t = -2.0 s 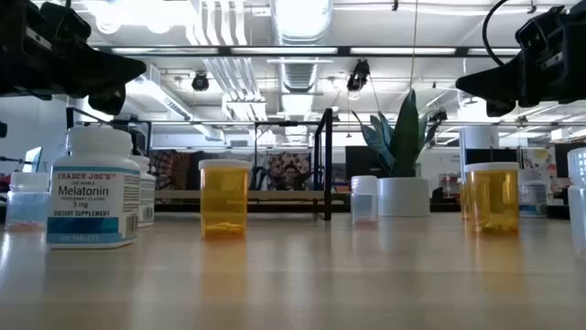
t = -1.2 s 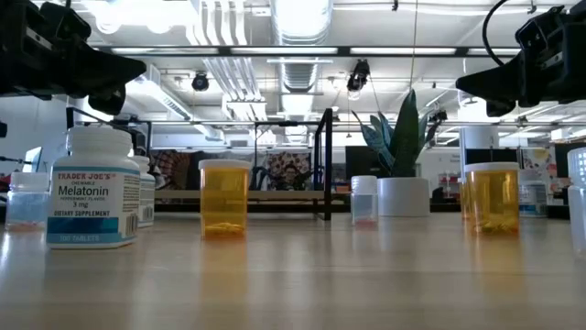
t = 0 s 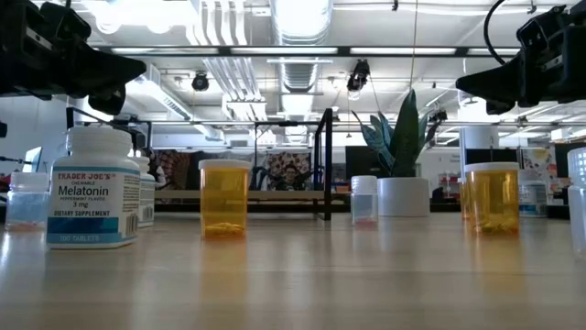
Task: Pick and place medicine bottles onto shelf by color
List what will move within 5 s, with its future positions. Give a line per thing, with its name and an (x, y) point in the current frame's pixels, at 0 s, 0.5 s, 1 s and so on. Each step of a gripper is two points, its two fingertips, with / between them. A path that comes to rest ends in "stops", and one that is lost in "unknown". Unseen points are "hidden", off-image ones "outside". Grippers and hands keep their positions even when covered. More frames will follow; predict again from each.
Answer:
white melatonin bottle: (134, 192) (134, 192) (134, 192) (134, 192) (135, 190) (141, 185) (160, 148) hidden hidden hidden (233, 171)
robot's left gripper: (146, 80)/(146, 80) (147, 60)/(147, 60) (169, 86)/(169, 86) (153, 108)/(138, 100) (141, 165)/(111, 160) (145, 179)/(125, 178) (202, 118)/(195, 114) (238, 162)/(238, 162) (236, 162)/(235, 162) (237, 162)/(235, 163) (218, 116)/(216, 112)
robot's right gripper: (459, 99)/(458, 100) (460, 83)/(459, 84) (452, 87)/(452, 88) (449, 111)/(449, 111) (447, 109)/(447, 110) (447, 109)/(447, 110) (447, 110)/(447, 111) (446, 114)/(446, 114) (446, 114)/(446, 114) (446, 115)/(446, 115) (448, 119)/(448, 119)

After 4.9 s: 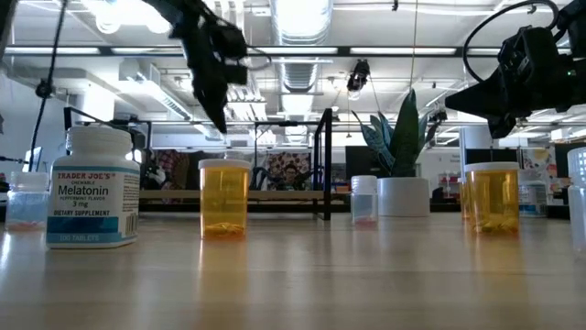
amber pill bottle: (224, 199) (224, 199) (224, 199) (224, 199) (225, 199) (241, 181) (259, 175) (275, 173) (284, 173) stops
robot's left gripper: (222, 129)/(221, 127) (238, 68)/(226, 54) (245, 115)/(223, 100) (247, 169)/(215, 161) (243, 173)/(223, 172) (253, 158)/(239, 155) (291, 105)/(290, 97) (283, 147)/(290, 145) (280, 163)/(289, 163) (278, 162)/(288, 163) (266, 94)/(272, 89)

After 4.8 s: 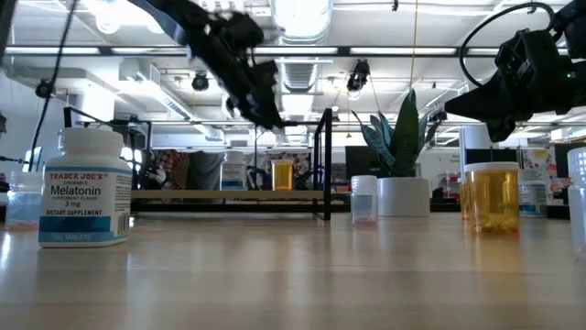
small clear pill bottle: (364, 201) (364, 201) (364, 201) (364, 201) (363, 201) (362, 201) (340, 163) (297, 127) (264, 134) (263, 133) (277, 152)
robot's left gripper: (272, 124)/(281, 123) (263, 70)/(265, 59) (277, 106)/(280, 99) (282, 126)/(289, 125) (281, 127)/(288, 126) (280, 129)/(287, 128) (276, 139)/(283, 138) (279, 139)/(283, 136) (279, 140)/(283, 137) (279, 140)/(282, 138) (266, 165)/(266, 169)
robot's right gripper: (447, 123)/(447, 123) (446, 128)/(445, 129) (443, 134)/(442, 136) (424, 140)/(421, 147) (382, 168)/(373, 168) (358, 194)/(354, 192) (337, 151)/(337, 154) (293, 113)/(294, 118) (260, 128)/(263, 131) (264, 120)/(266, 124) (275, 132)/(277, 134)

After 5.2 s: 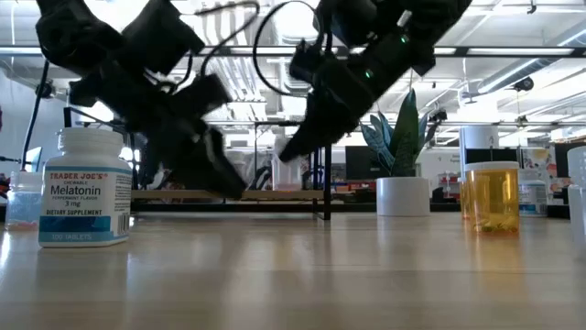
small clear pill bottle: (287, 166) (275, 188) (267, 201) (267, 201) (260, 195) (222, 165) (191, 157) (192, 170) (198, 176) stops
robot's left gripper: (244, 188)/(239, 197) (242, 156)/(238, 158) (258, 156)/(253, 152) (275, 175)/(276, 176) (279, 181)/(279, 182) (230, 139)/(233, 139) (187, 148)/(195, 150) (199, 169)/(206, 170) (193, 172)/(206, 175) (174, 151)/(190, 155) (208, 83)/(211, 70)
robot's right gripper: (287, 159)/(288, 160) (267, 194)/(269, 193) (279, 158)/(279, 158) (363, 97)/(359, 107) (391, 85)/(386, 96) (390, 108)/(386, 115) (389, 111)/(384, 116) (389, 110)/(384, 115) (389, 110)/(384, 115) (404, 111)/(401, 116) (482, 132)/(489, 133)

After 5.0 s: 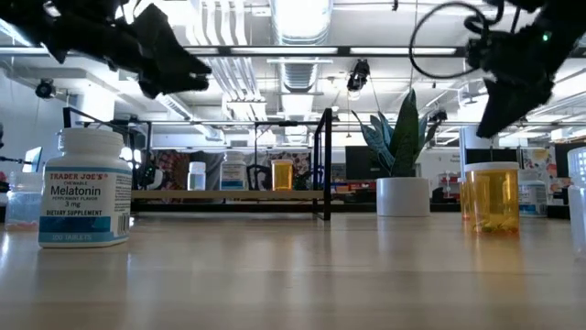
amber pill bottle: (474, 199) (474, 199) (467, 194) (439, 182) (328, 152) (228, 183) (209, 195) (204, 199) stops
robot's left gripper: (208, 83)/(211, 70) (218, 99)/(218, 88) (221, 110)/(221, 99) (220, 111)/(220, 101) (208, 132)/(209, 123) (193, 147)/(190, 137) (183, 152)/(178, 142) (188, 134)/(177, 125) (214, 146)/(200, 142) (231, 156)/(219, 155) (213, 177)/(202, 179)
robot's right gripper: (482, 132)/(489, 133) (469, 153)/(483, 150) (464, 184)/(478, 179) (436, 162)/(444, 163) (312, 128)/(319, 134) (223, 169)/(233, 167) (208, 179)/(216, 174) (256, 147)/(263, 145) (299, 102)/(304, 116) (322, 105)/(323, 121) (322, 121)/(324, 134)

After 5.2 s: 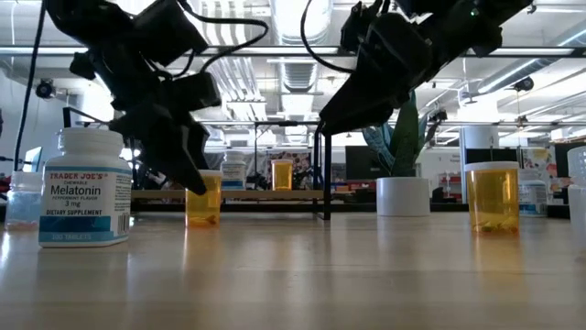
amber pill bottle: (203, 199) (244, 151) (288, 160) (280, 172) stops
robot's left gripper: (214, 189)/(204, 193) (255, 143)/(255, 141) (290, 158)/(297, 157) (279, 169)/(287, 169) (280, 167)/(289, 168) (266, 121)/(275, 116) (193, 38)/(176, 6) outside outside outside outside
robot's right gripper: (323, 117)/(324, 130) (354, 98)/(350, 113) (377, 129)/(375, 137) (380, 134)/(378, 141) (379, 133)/(378, 140) (390, 146)/(388, 152) (382, 127)/(377, 134) (420, 35)/(385, 65) (503, 24)/(448, 59) (483, 58)/(442, 77) (482, 74)/(441, 88)

